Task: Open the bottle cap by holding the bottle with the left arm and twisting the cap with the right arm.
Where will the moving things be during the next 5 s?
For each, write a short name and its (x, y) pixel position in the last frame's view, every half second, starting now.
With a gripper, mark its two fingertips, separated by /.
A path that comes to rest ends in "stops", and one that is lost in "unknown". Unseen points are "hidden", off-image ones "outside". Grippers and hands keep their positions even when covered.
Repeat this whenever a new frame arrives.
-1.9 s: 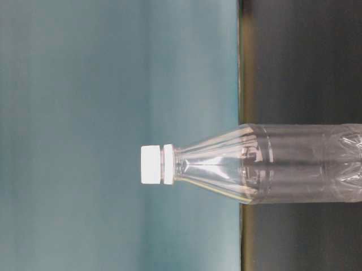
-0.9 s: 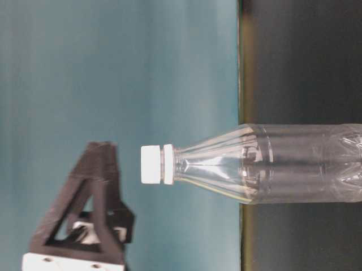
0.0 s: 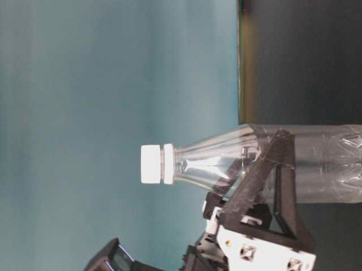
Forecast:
left gripper: outside outside outside outside outside (91, 131)/(115, 89) (119, 159)/(136, 114) (147, 187)/(157, 139) (152, 176)/(157, 148) (154, 164)/(155, 161) (155, 154)/(155, 169)
right gripper: (286, 131)/(249, 150) (331, 137)/(290, 154) (341, 138)/(297, 156) stops

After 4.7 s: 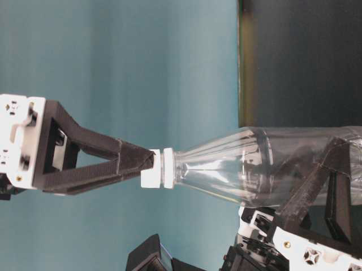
left gripper: (154, 159)/(154, 166) (155, 151)/(155, 171) (157, 151)/(156, 169) (123, 167)/(130, 158) (89, 183)/(104, 146) (95, 191)/(110, 140) (128, 193)/(137, 137) (152, 190)/(155, 139) (158, 182)/(159, 148) (159, 173)/(158, 160) (159, 165)/(157, 171)

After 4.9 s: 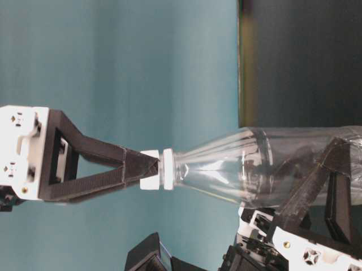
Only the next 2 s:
left gripper: (158, 166)/(157, 171) (159, 161)/(157, 172) (160, 156)/(158, 173) (133, 124)/(135, 141) (105, 92)/(111, 110)
right gripper: (342, 139)/(298, 158) (342, 138)/(298, 157) (343, 137)/(298, 156) (347, 137)/(303, 156) (352, 137)/(307, 155)

